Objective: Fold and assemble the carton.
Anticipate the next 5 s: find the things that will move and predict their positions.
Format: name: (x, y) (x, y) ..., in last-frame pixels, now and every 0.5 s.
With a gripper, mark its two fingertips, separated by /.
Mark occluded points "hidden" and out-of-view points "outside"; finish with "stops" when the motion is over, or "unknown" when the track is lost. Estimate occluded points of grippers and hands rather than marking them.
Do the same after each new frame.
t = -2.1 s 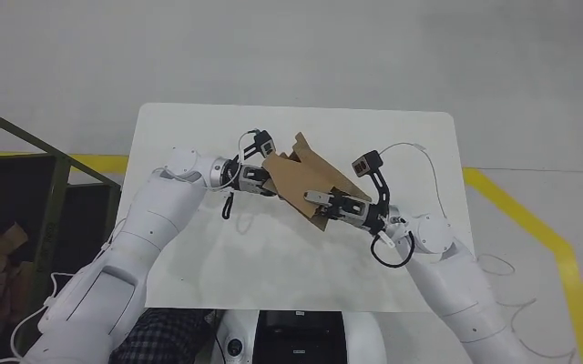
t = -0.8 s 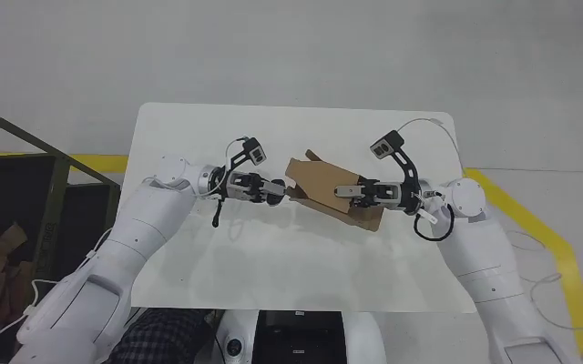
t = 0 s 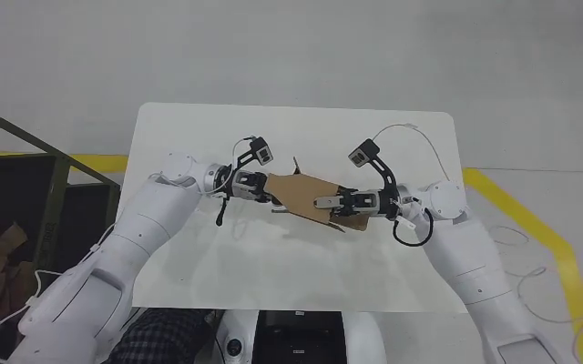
brown cardboard carton: (320, 199) (320, 200) (322, 196) (325, 190) (322, 192) (321, 191) (324, 189) (327, 186) (331, 186) (333, 188) (335, 191)
robot's left gripper: (293, 194)/(293, 193) (296, 198)/(296, 197) (296, 196)/(296, 195) (285, 191)/(285, 191) (291, 192)/(291, 192) (293, 191)/(293, 191) (298, 185)/(298, 185) (285, 161)/(285, 161) (275, 160)/(274, 164) (268, 157)/(265, 172) (272, 156)/(267, 176)
robot's right gripper: (314, 203)/(314, 203) (312, 198)/(312, 199) (313, 195)/(313, 195) (321, 186)/(321, 186) (318, 190)/(317, 191) (317, 189)/(317, 189) (318, 183)/(318, 183) (323, 178)/(322, 178) (335, 173)/(334, 173) (336, 173)/(336, 173) (335, 179)/(335, 180)

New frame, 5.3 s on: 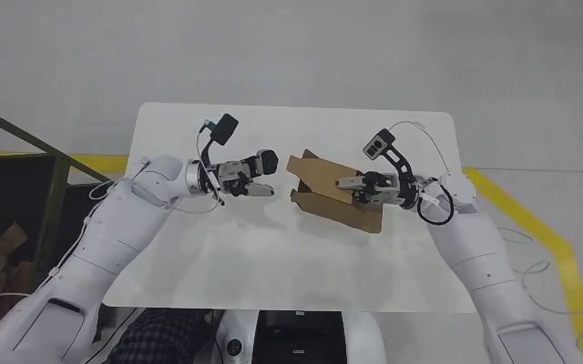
robot's left gripper: (277, 160)/(272, 194) (286, 169)/(276, 209) (297, 173)/(284, 213) (304, 178)/(289, 217) (306, 178)/(293, 212) (307, 194)/(307, 195) (306, 192)/(306, 193) (306, 193)/(306, 195) (307, 191)/(305, 199) (306, 187)/(304, 192) (309, 189)/(307, 196)

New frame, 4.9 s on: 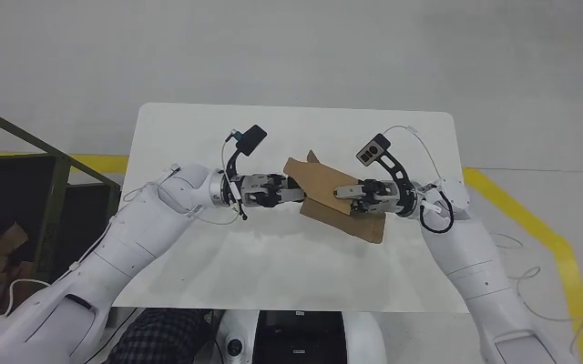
brown cardboard carton: (336, 197) (334, 197) (333, 199) (333, 207) (332, 215) (329, 223) (328, 217) (328, 213) (335, 212) (342, 210) (345, 208)
robot's left gripper: (309, 189)/(307, 195) (307, 187)/(305, 194) (311, 188)/(308, 196) (301, 178)/(299, 186) (286, 160)/(284, 167) (303, 164)/(301, 170) (307, 171)/(304, 178) (307, 178)/(303, 185) (302, 174)/(298, 183) (288, 160)/(282, 196) (289, 164)/(285, 217)
robot's right gripper: (334, 193)/(334, 193) (332, 193)/(332, 193) (330, 193)/(329, 193) (335, 190)/(335, 190) (332, 207)/(332, 207) (326, 221)/(325, 221) (325, 209)/(325, 209) (324, 204)/(323, 205) (332, 203)/(331, 203) (339, 200)/(339, 200) (349, 194)/(348, 194)

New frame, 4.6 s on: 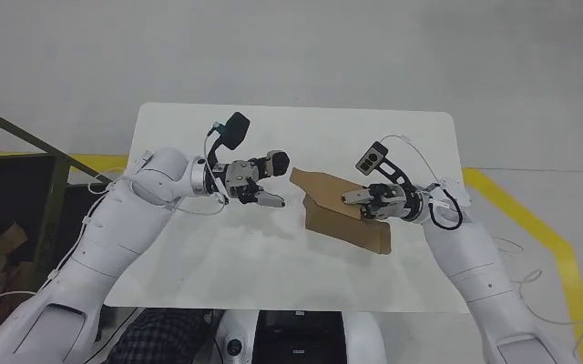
robot's left gripper: (288, 161)/(282, 207) (289, 164)/(285, 217) (295, 146)/(293, 217) (290, 161)/(288, 226) (291, 161)/(282, 224) (298, 165)/(288, 226) (309, 186)/(305, 210) (312, 191)/(309, 207) (304, 185)/(302, 203) (298, 179)/(295, 202) (299, 182)/(296, 206)

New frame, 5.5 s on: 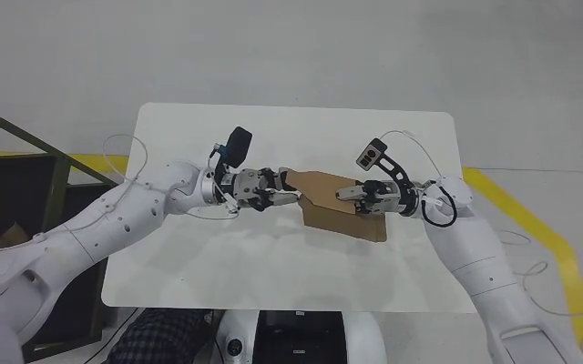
robot's left gripper: (301, 179)/(298, 202) (293, 173)/(289, 202) (299, 172)/(294, 205) (305, 182)/(302, 205) (308, 188)/(306, 202) (309, 187)/(306, 205) (291, 170)/(290, 189) (285, 159)/(284, 182) (295, 164)/(294, 186) (303, 171)/(301, 196) (300, 168)/(298, 192)

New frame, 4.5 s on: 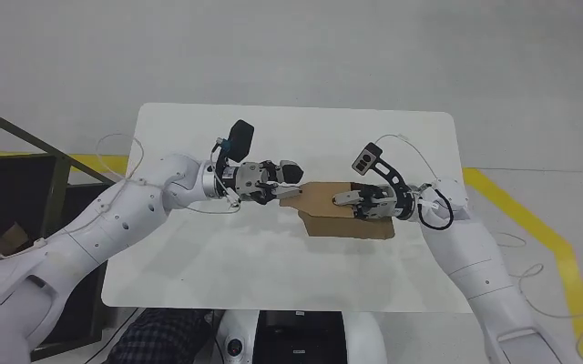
robot's left gripper: (303, 171)/(301, 196) (300, 168)/(298, 192) (303, 170)/(301, 194) (303, 167)/(301, 190) (301, 170)/(300, 193) (306, 168)/(304, 191) (309, 172)/(307, 195) (290, 159)/(289, 184) (291, 170)/(290, 195) (307, 179)/(305, 205) (299, 162)/(296, 203)

